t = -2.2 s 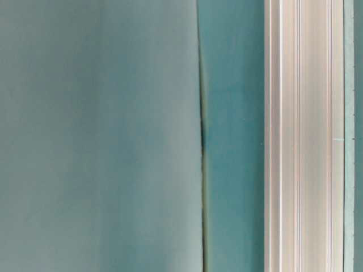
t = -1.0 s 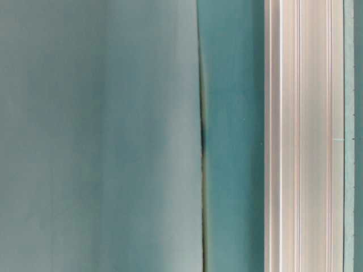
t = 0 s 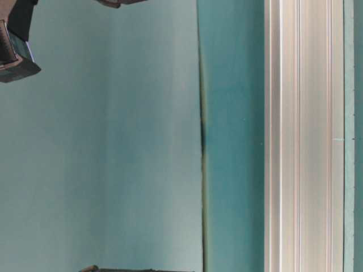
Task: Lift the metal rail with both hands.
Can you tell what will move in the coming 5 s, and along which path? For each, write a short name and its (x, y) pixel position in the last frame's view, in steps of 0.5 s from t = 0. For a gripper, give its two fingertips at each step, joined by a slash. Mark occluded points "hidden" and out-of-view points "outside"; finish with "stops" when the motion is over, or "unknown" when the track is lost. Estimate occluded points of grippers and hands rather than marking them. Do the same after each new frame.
aluminium rail: (304, 139) (304, 139) (304, 139) (304, 139) (304, 139) (304, 139) (304, 139) (304, 139) (287, 138) (226, 135) (157, 138)
left gripper: outside outside (213, 271)/(208, 266) (275, 271)/(255, 264) (335, 271)/(298, 253) (349, 270)/(310, 249) (345, 270)/(313, 254) (337, 269)/(318, 258) (317, 270)/(299, 259) (249, 271)/(234, 259) (179, 271)/(167, 262)
right gripper: outside outside (230, 0)/(221, 0) (277, 0)/(258, 5) (326, 0)/(296, 11) (342, 0)/(307, 7) (339, 0)/(311, 5) (332, 0)/(315, 1) (314, 0)/(297, 1) (256, 0)/(241, 0) (185, 0)/(173, 1)

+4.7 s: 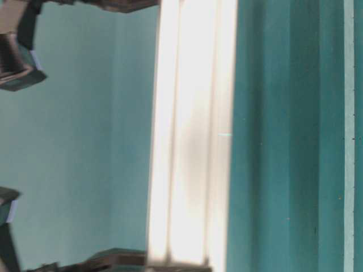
aluminium rail: (192, 134) (132, 140) (59, 139) (0, 138) hidden hidden hidden hidden (140, 133) (212, 134) (261, 139)
left gripper: (212, 271)/(199, 261) (156, 271)/(145, 264) outside outside outside outside outside outside (164, 261)/(153, 249) (238, 260)/(225, 248) (291, 264)/(275, 251)
right gripper: (224, 0)/(210, 0) (158, 0)/(146, 1) outside outside outside outside outside outside (162, 0)/(151, 0) (236, 0)/(223, 1) (283, 0)/(269, 5)

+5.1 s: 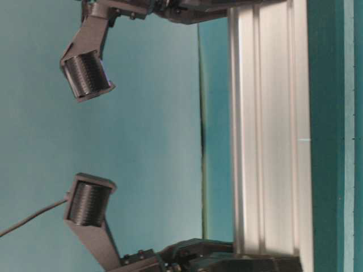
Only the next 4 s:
aluminium rail: (271, 140) (288, 140) (299, 142) (303, 141) (303, 138) stops
left gripper: (302, 265)/(285, 252) (319, 264)/(301, 250) (327, 265)/(310, 251) (331, 263)/(314, 249) (333, 261)/(315, 247) (336, 260)/(314, 246) (347, 258)/(309, 238) (303, 263)/(278, 242) (163, 271)/(158, 254)
right gripper: (293, 0)/(278, 6) (312, 0)/(296, 4) (325, 0)/(308, 8) (330, 0)/(314, 7) (330, 0)/(314, 4) (333, 0)/(313, 5) (344, 0)/(310, 8) (282, 8)/(254, 19) (155, 0)/(153, 10)

